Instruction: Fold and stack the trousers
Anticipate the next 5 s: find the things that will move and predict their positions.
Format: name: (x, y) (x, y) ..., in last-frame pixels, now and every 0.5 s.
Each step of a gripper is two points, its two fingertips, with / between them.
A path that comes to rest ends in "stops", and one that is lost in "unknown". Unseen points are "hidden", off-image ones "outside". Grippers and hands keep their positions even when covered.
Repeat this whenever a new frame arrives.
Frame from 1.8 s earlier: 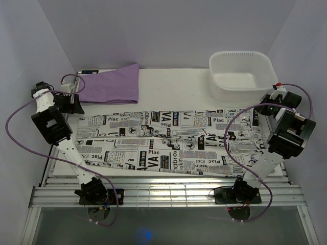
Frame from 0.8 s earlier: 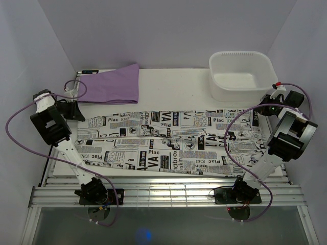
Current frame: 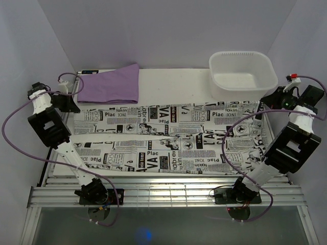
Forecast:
newspaper-print trousers: (175, 138) (178, 147) (179, 154) (176, 146) (174, 139) stops
robot's left gripper: (80, 110)/(80, 110) (70, 129)/(70, 129) (73, 157)/(73, 157) (76, 141)/(76, 141) (70, 134)/(75, 136) (63, 123)/(72, 128) (65, 124)/(74, 129) (70, 133)/(74, 141) (78, 138)/(80, 145) (76, 134)/(77, 140) (75, 130)/(78, 139)
robot's right gripper: (262, 99)/(262, 99) (276, 127)/(276, 127) (269, 157)/(269, 157) (259, 151)/(260, 151) (266, 142)/(275, 133) (242, 152)/(245, 139) (249, 148)/(251, 137) (251, 136)/(252, 135) (251, 133)/(251, 132) stops

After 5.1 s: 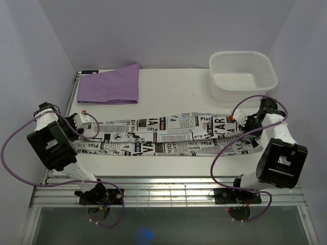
robot's left gripper: (75, 129)/(78, 138) (76, 136)/(77, 137) (71, 117)/(71, 117) (73, 134)/(73, 134) (75, 142)/(75, 142) (69, 127)/(69, 127) (73, 144)/(73, 144) (62, 125)/(71, 135) (88, 134)/(93, 142) (101, 141)/(105, 150) (109, 142)/(112, 149)
robot's right gripper: (250, 133)/(251, 133) (251, 133)/(251, 133) (256, 119)/(256, 118) (261, 141)/(261, 141) (259, 147)/(259, 147) (260, 143)/(260, 142) (256, 155)/(257, 154) (254, 129)/(260, 115) (181, 145)/(181, 137) (166, 152)/(166, 145) (164, 152)/(164, 147)

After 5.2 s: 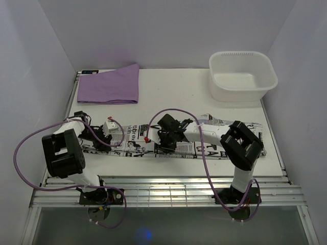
robot's left gripper: (110, 144)/(112, 149) (111, 147)/(111, 147) (107, 142)/(107, 142) (109, 157)/(109, 157) (107, 148)/(107, 148) (106, 149)/(106, 149) (106, 146)/(106, 146) (102, 146)/(102, 146) (97, 145)/(102, 154) (97, 127)/(105, 136) (102, 125)/(112, 131)
robot's right gripper: (164, 152)/(164, 147) (163, 150)/(163, 150) (163, 144)/(163, 144) (164, 154)/(164, 154) (163, 149)/(163, 149) (163, 148)/(163, 148) (162, 148)/(162, 148) (160, 150)/(160, 149) (169, 162)/(169, 149) (197, 151)/(198, 145) (216, 152)/(218, 149)

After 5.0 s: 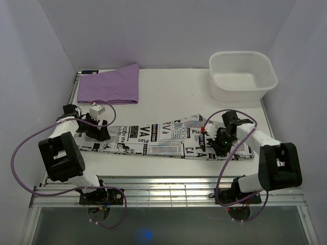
newspaper-print trousers: (171, 139) (171, 139) (171, 139) (171, 139) (175, 139) (182, 137) (181, 137) (175, 137) (171, 135) (181, 136) (185, 137)
robot's left gripper: (100, 131)/(110, 137) (144, 102)/(150, 107) (139, 125)/(146, 130) (114, 115)/(126, 118) (81, 129)/(95, 126) (74, 137)/(86, 133) (83, 139)/(90, 137) (80, 131)/(80, 131) (81, 117)/(81, 117) (130, 118)/(130, 118) (163, 123)/(163, 123)
robot's right gripper: (217, 155)/(219, 151) (202, 112)/(204, 109) (198, 119)/(199, 119) (202, 117)/(211, 107) (227, 146)/(236, 138) (235, 144)/(244, 136) (235, 144)/(244, 136) (230, 144)/(240, 137) (234, 135)/(245, 129) (240, 147)/(251, 145) (240, 147)/(249, 145)

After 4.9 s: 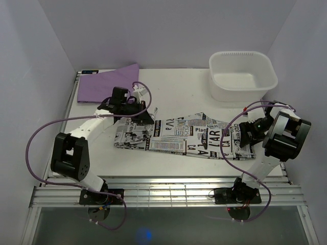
robot's left gripper: (154, 122)/(154, 122) (171, 129)/(171, 129) (173, 131)/(176, 132) (151, 124)/(159, 125) (134, 135)/(141, 133) (125, 138)/(131, 135) (123, 122)/(127, 121) (129, 122)/(130, 121) (123, 119)/(125, 118) (125, 147)/(127, 146) (109, 131)/(114, 129)
robot's right gripper: (240, 147)/(250, 145) (240, 147)/(249, 145) (240, 147)/(249, 145) (239, 146)/(248, 145) (220, 146)/(226, 144) (223, 150)/(229, 149) (229, 145)/(234, 143) (229, 145)/(234, 143) (228, 141)/(233, 139) (232, 140)/(237, 137) (240, 141)/(248, 138)

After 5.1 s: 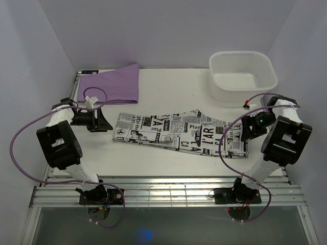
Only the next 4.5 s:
newspaper-print trousers: (182, 133) (182, 133) (173, 131) (162, 129) (168, 130) (172, 131) (175, 133) (178, 134) stops
robot's left gripper: (108, 130)/(113, 128) (111, 132)/(116, 128) (119, 129)/(119, 129) (102, 112)/(102, 112) (135, 112)/(135, 112) (160, 120)/(160, 120) (187, 126)/(187, 126) (197, 132)/(197, 132) (202, 135)/(202, 135) (210, 136)/(210, 136)
robot's right gripper: (241, 141)/(250, 139) (243, 145)/(253, 146) (241, 145)/(249, 146) (234, 136)/(242, 138) (216, 137)/(223, 141) (214, 142)/(214, 142) (213, 141)/(213, 142) stops

